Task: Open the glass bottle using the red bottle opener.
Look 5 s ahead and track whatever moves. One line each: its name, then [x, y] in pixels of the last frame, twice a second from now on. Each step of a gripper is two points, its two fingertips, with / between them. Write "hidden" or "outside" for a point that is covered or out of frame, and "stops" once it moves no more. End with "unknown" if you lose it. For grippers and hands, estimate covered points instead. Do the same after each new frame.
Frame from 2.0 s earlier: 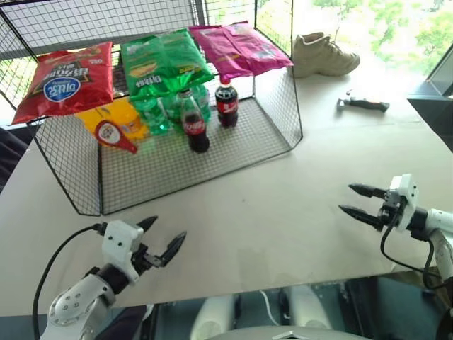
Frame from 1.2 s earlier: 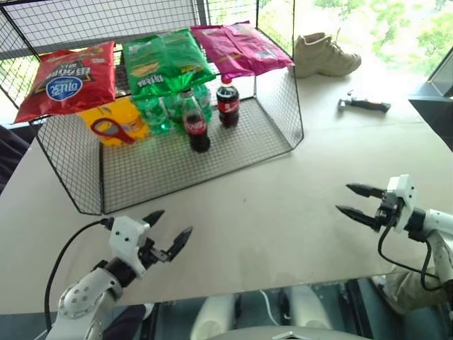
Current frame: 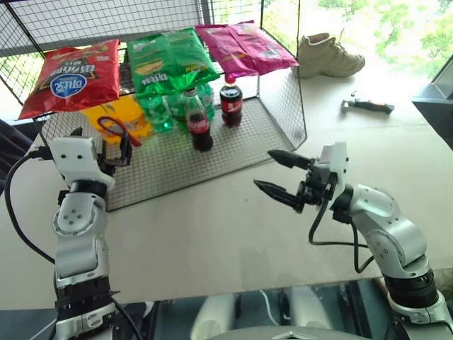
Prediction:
red bottle opener: [118, 130] [116, 131] [113, 132] [107, 128] [110, 125] [172, 144] [221, 164] [239, 175] [248, 180] [267, 185] [293, 169]
left gripper: [81, 127]/[126, 130] [96, 125]/[120, 127] [110, 122]/[115, 123] [104, 124]/[108, 124] [108, 123]/[112, 123] [168, 141]/[171, 143] [220, 162]/[223, 164] [239, 172]/[241, 174] [249, 178]/[251, 179] [223, 162]/[236, 170] [192, 142]/[215, 148]
right gripper: [267, 152]/[253, 181] [268, 152]/[254, 181] [270, 152]/[255, 181] [269, 149]/[255, 178] [269, 149]/[255, 178] [262, 155]/[249, 183] [252, 173]/[244, 194] [248, 191]/[245, 202] [248, 198]/[248, 205] [265, 201]/[264, 206] [289, 182]/[286, 186]

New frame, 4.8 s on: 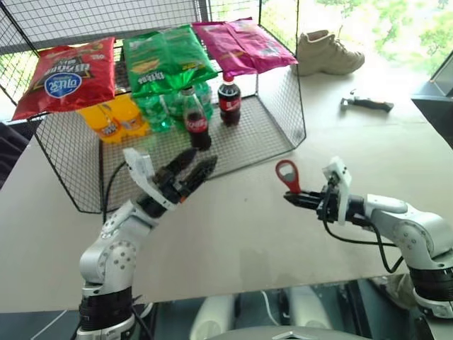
red bottle opener: [290, 178] [298, 154] [304, 139] [305, 140] [314, 132] [324, 122] [326, 119] [325, 118] [312, 121] [285, 120] [259, 125]
glass cola bottle: [196, 120] [197, 120] [198, 119] [201, 119] [222, 137] [240, 155] [243, 160] stops
metal bottle cap: [187, 89] [188, 88] [190, 87] [194, 87] [218, 105] [239, 124] [243, 130] stops
left gripper: [197, 148]/[217, 156] [184, 133]/[212, 137] [182, 120]/[211, 124] [189, 116]/[216, 121] [213, 131]/[239, 142] [233, 145]/[259, 162] [237, 141]/[266, 161] [237, 129]/[270, 152] [238, 136]/[267, 154] stops
right gripper: [286, 192]/[283, 196] [293, 167]/[289, 171] [297, 152]/[294, 155] [298, 153]/[295, 157] [307, 144]/[303, 148] [316, 135]/[311, 138] [317, 132]/[313, 135] [316, 131]/[312, 134] [306, 133]/[302, 136] [286, 125]/[282, 130] [267, 120]/[264, 128]

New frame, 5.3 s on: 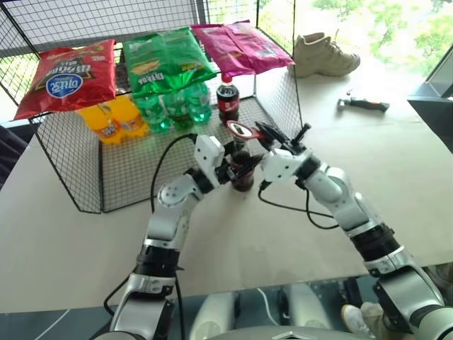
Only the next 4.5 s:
red bottle opener: [246, 131] [248, 132] [250, 133] [252, 131] [256, 120] [263, 110] [262, 133] [279, 127] [300, 150] [314, 177]
metal bottle cap: [241, 132] [241, 133] [241, 133] [242, 132] [249, 122] [255, 123] [235, 203] [232, 220] [238, 212] [234, 217]
left gripper: [239, 140]/[264, 154] [239, 140]/[264, 154] [239, 140]/[263, 154] [240, 140]/[265, 154] [242, 140]/[267, 154] [241, 140]/[267, 156] [238, 141]/[270, 162] [236, 146]/[264, 168] [212, 167]/[236, 188] [181, 185]/[207, 203]
right gripper: [256, 122]/[255, 131] [257, 122]/[257, 132] [258, 122]/[258, 132] [259, 115]/[260, 124] [264, 104]/[264, 112] [272, 105]/[269, 113] [266, 139]/[261, 144] [282, 136]/[277, 140] [300, 161]/[296, 164] [311, 190]/[308, 193]

